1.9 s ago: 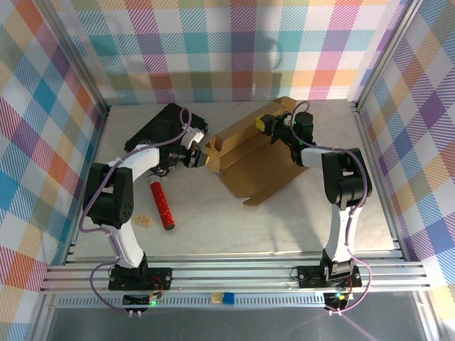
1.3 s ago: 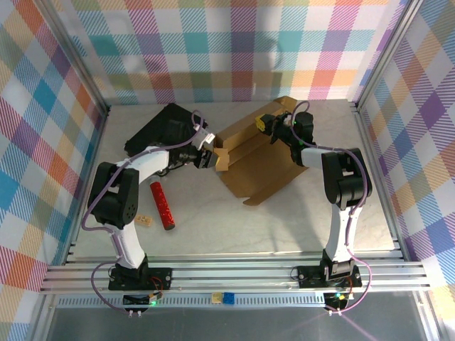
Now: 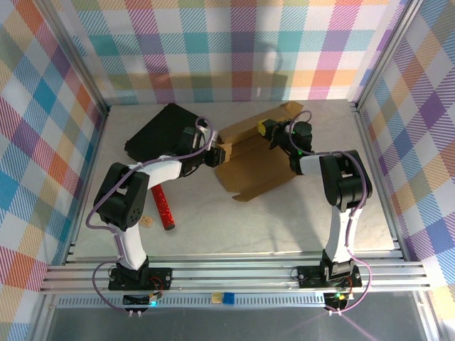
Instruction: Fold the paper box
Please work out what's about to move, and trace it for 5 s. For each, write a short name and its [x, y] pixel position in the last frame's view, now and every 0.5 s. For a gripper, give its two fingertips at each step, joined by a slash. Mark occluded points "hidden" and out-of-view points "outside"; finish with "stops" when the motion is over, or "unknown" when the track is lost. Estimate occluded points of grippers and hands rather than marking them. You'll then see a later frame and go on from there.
brown cardboard box: [259, 151] [257, 151] [254, 151] [251, 153] [250, 153] [249, 154] [247, 155] stops
robot's left gripper: [215, 152]/[224, 154] [214, 150]/[224, 152] [212, 146]/[221, 147] [210, 144]/[222, 144] [208, 145]/[219, 145] [207, 142]/[215, 141] [207, 141]/[212, 140] [207, 138]/[214, 137] [207, 137]/[211, 137] [205, 137]/[210, 136] [208, 134]/[209, 134]
robot's right gripper: [258, 123]/[258, 123] [256, 124]/[256, 125] [256, 125]/[256, 125] [252, 126]/[252, 126] [252, 128]/[251, 129] [250, 128]/[249, 128] [248, 128]/[248, 128] stops

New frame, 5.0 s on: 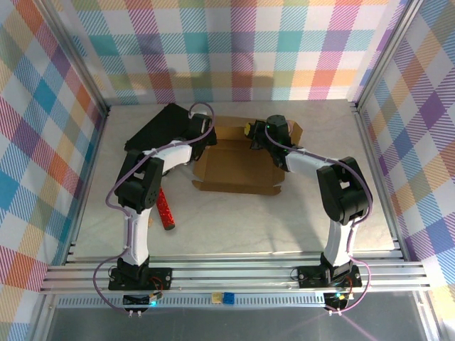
brown cardboard box: [245, 155] [244, 155] [244, 154] [242, 161] [243, 172] [243, 183] [242, 187] stops
robot's left gripper: [208, 134]/[209, 134] [205, 134]/[210, 133] [207, 132]/[208, 132] [205, 139]/[205, 139] [207, 156]/[208, 156] [203, 168]/[203, 168] stops
robot's right gripper: [246, 127]/[246, 128] [246, 127]/[246, 128] [246, 126]/[246, 127] [253, 118]/[251, 138] [281, 95]/[291, 114] [288, 137]/[300, 151] [285, 149]/[294, 163] [284, 151]/[292, 163] [282, 137]/[289, 149] [275, 141]/[281, 152] [272, 142]/[276, 151]

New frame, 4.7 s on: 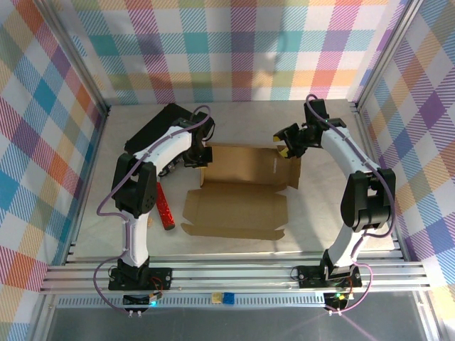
brown cardboard box: [242, 191] [244, 189] [246, 187] stops
robot's right gripper: [274, 142]/[279, 151] [272, 144]/[275, 150] [272, 147]/[272, 147] [295, 144]/[298, 154] [300, 190]/[300, 191] [292, 178]/[294, 182] [281, 173]/[282, 176] [275, 178]/[276, 180] [282, 142]/[289, 149] [293, 150]/[307, 153] [297, 153]/[309, 155]

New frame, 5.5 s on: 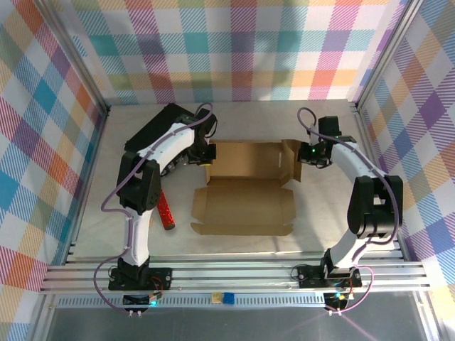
brown cardboard box: [246, 188] [241, 188] [240, 188] [241, 188] [240, 186] [239, 185] [237, 183] stops
robot's right gripper: [300, 158]/[301, 158] [294, 164]/[294, 164] [280, 162]/[280, 162] [273, 160]/[273, 160] [245, 149]/[263, 152] [310, 150]/[314, 157] [287, 154]/[289, 159] [279, 152]/[281, 157] [271, 151]/[276, 157] [269, 157]/[278, 160] [274, 158]/[275, 158]

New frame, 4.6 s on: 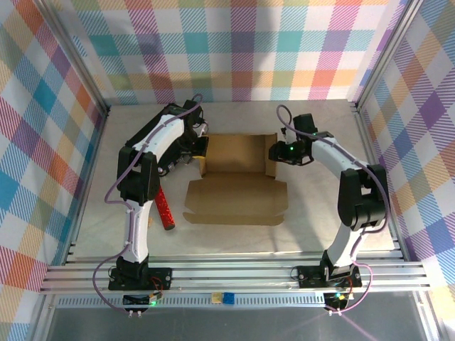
brown cardboard box: [237, 180] [239, 181] [240, 181] [240, 183] [241, 182] [248, 173] [256, 168] [257, 175] [255, 179] [253, 180] [250, 181]
robot's left gripper: [201, 157]/[202, 157] [201, 158]/[201, 158] [203, 160]/[203, 160] [203, 160]/[204, 160] [194, 161]/[208, 161] [196, 139]/[216, 136] [200, 128]/[217, 127] [212, 132]/[227, 134] [212, 158]/[227, 163] [218, 158]/[225, 160] [216, 162]/[219, 163]
robot's right gripper: [269, 158]/[278, 160] [275, 158]/[276, 158] [280, 158]/[281, 158] [281, 162]/[281, 162] [283, 169]/[284, 169] [292, 177]/[292, 177] [298, 184]/[298, 184] [300, 189]/[300, 189] [298, 182]/[299, 182] [295, 180]/[295, 181] [292, 179]/[293, 179]

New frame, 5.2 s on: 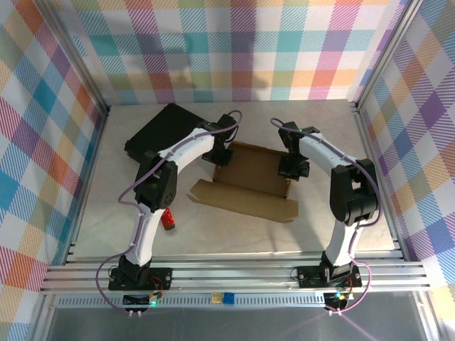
brown cardboard box: [247, 182] [247, 183] [248, 178] [261, 169] [269, 162] [272, 160] [272, 162] [263, 168] [258, 168] stops
robot's left gripper: [217, 162]/[218, 162] [215, 161]/[226, 164] [216, 152]/[229, 154] [205, 108]/[219, 106] [216, 138]/[232, 136] [233, 139]/[250, 139] [236, 140]/[246, 143] [239, 140]/[242, 141] [235, 132]/[237, 134] [244, 132]/[244, 132] [250, 132]/[250, 132]
robot's right gripper: [291, 179]/[292, 179] [291, 179]/[292, 179] [293, 180]/[293, 180] [294, 194]/[295, 194] [288, 196]/[289, 196] [285, 195]/[285, 195] [284, 195]/[284, 196] [281, 178]/[285, 196] [283, 140]/[296, 156] [290, 133]/[309, 131] [281, 132]/[296, 124]

